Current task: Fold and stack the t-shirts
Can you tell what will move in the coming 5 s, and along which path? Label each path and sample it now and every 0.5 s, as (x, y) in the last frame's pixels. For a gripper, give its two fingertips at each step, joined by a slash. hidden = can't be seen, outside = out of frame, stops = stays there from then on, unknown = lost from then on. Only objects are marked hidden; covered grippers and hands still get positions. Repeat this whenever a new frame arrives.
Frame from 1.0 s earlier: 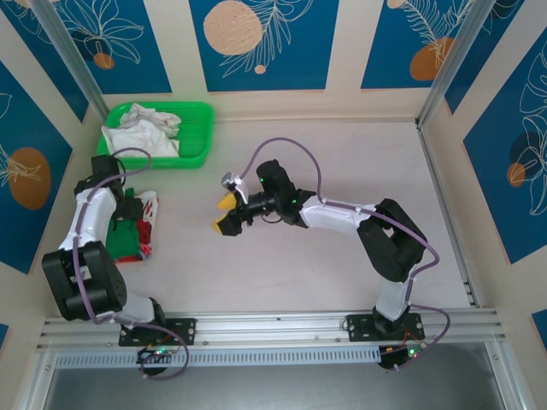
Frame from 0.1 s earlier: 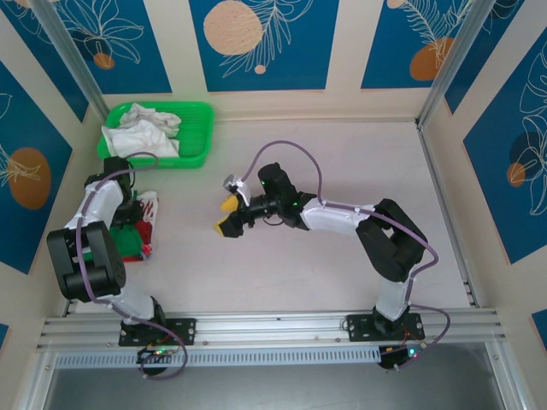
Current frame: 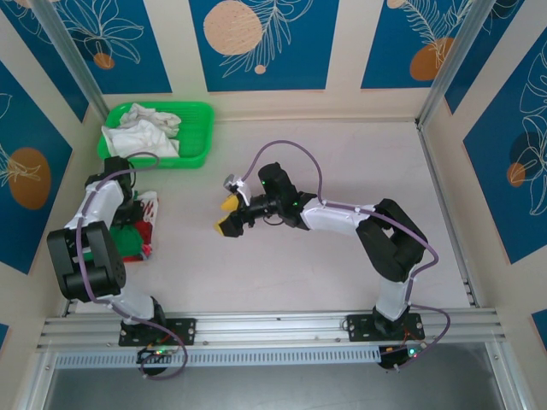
robot's left gripper: (125, 223)/(128, 223) (127, 213)/(130, 213) (132, 220)/(135, 220) (122, 220)/(138, 223) (123, 208)/(156, 207) (139, 202)/(151, 195) (140, 203)/(158, 192) (159, 180)/(190, 174) (170, 192)/(200, 196) (154, 196)/(183, 196) (164, 194)/(192, 196)
robot's right gripper: (215, 226)/(221, 208) (215, 226)/(222, 208) (216, 226)/(222, 208) (216, 227)/(222, 208) (216, 227)/(222, 209) (218, 227)/(225, 210) (224, 224)/(232, 207) (249, 199)/(263, 184) (319, 183)/(347, 174) (347, 192)/(375, 192) (346, 188)/(373, 187)

